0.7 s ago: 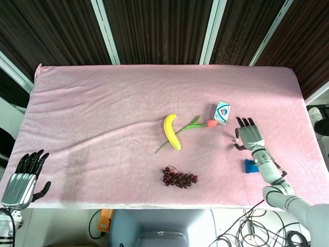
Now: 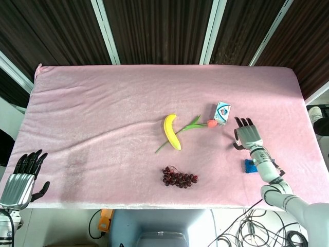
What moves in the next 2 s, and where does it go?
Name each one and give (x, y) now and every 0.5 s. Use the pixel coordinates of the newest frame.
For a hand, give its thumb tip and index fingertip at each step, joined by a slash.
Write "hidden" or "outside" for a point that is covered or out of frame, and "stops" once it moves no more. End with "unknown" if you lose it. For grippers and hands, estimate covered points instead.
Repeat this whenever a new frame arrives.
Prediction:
small white die: (237, 140) (235, 138) (217, 140) (206, 146) (197, 152)
right robot hand: (234, 144)/(237, 139) (232, 140)/(235, 136) (226, 136)/(228, 116) (240, 152)/(244, 123) (260, 174)/(266, 139)

